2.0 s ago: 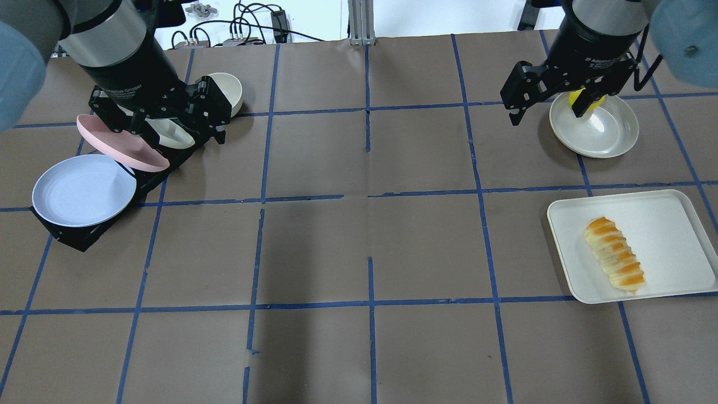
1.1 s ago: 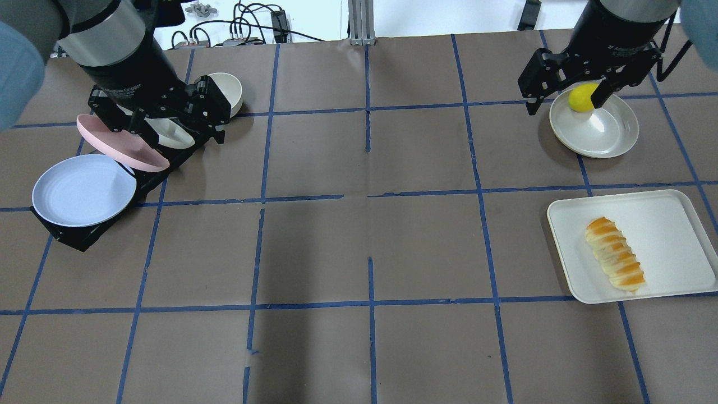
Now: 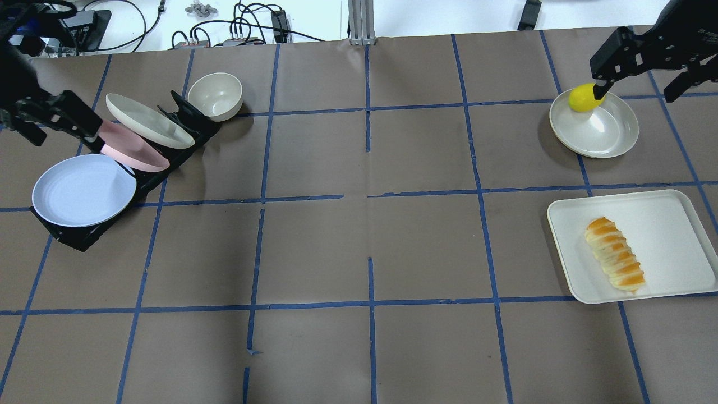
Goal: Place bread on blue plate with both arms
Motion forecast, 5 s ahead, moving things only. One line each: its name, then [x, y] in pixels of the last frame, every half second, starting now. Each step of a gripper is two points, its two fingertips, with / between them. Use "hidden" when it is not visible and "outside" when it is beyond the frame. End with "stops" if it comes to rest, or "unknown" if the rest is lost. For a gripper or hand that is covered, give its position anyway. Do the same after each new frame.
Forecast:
blue plate: [84, 190] [84, 190] [84, 190] [84, 190] [84, 190] [84, 190] [72, 189] [58, 189] [58, 195] [80, 205] [160, 210]
robot's left gripper: [45, 142]/[98, 149] outside/[35, 166] [2, 158]/[31, 165] [28, 161]/[50, 166] [45, 172]/[59, 175] [53, 176]/[63, 179] [56, 178]/[57, 178] [33, 172]/[35, 172] [2, 167]/[4, 167] [37, 180]/[39, 181] [117, 181]/[120, 182]
robot's right gripper: [598, 95]/[664, 98] [583, 110]/[645, 113] [558, 170]/[609, 167] [576, 218]/[614, 199] [591, 239]/[621, 213] [600, 248]/[628, 222] [603, 249]/[636, 231] [596, 253]/[633, 241] [596, 253]/[631, 242] [614, 254]/[627, 250] [624, 246]/[629, 245]

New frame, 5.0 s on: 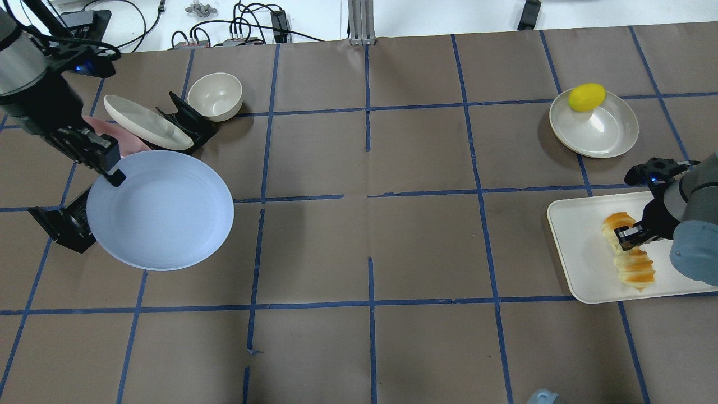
blue plate: [160, 210] [224, 208] [287, 205] [345, 213] [367, 217] [382, 216] [390, 214] [378, 204] stops
golden bread roll: [628, 250] [625, 212] [622, 173] [554, 161] [482, 148] [468, 146] [466, 146] [466, 147] [460, 149] [440, 157] [413, 177]
robot's left gripper: [117, 181]/[120, 182] [175, 177]/[177, 178] [247, 181]/[250, 182] [308, 193]/[311, 194] [328, 197]/[331, 197] [345, 199]/[347, 200] [352, 199]/[355, 200] [338, 190]/[341, 191] [320, 184]/[347, 187] [305, 176]/[341, 181] [253, 165]/[295, 171]
robot's right gripper: [624, 246]/[629, 245] [634, 218]/[639, 217] [616, 166]/[622, 165] [549, 152]/[554, 152] [481, 134]/[486, 133] [462, 131]/[466, 130] [460, 132]/[465, 131] [460, 134]/[464, 133] [460, 134]/[464, 133] [430, 141]/[434, 140] [385, 157]/[389, 157]

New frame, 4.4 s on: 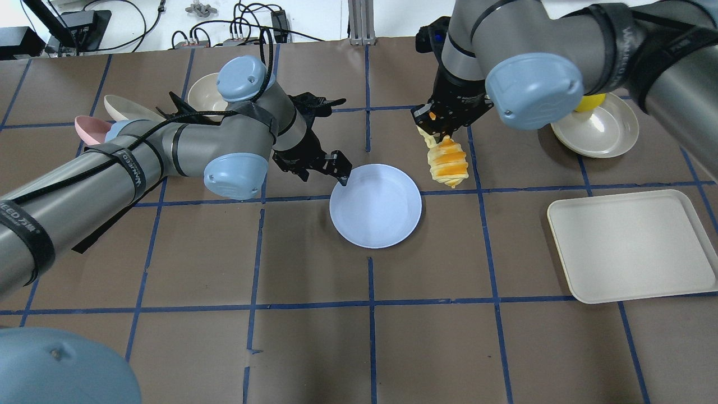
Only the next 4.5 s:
golden bread roll: [444, 154] [417, 174] [390, 194] stops
robot's left gripper: [308, 178]/[343, 182] [264, 166]/[304, 172] [190, 167]/[240, 173] [160, 158]/[216, 164] [163, 151]/[219, 157] [163, 149]/[220, 154] [166, 149]/[222, 153] stops
robot's right gripper: [438, 140]/[443, 139] [388, 154]/[392, 153] [377, 178]/[381, 177] [378, 192]/[383, 191] [364, 191]/[391, 184] [367, 172]/[407, 159] [394, 93]/[438, 80] [442, 85]/[493, 73] [473, 93]/[531, 86] [499, 131]/[564, 123]

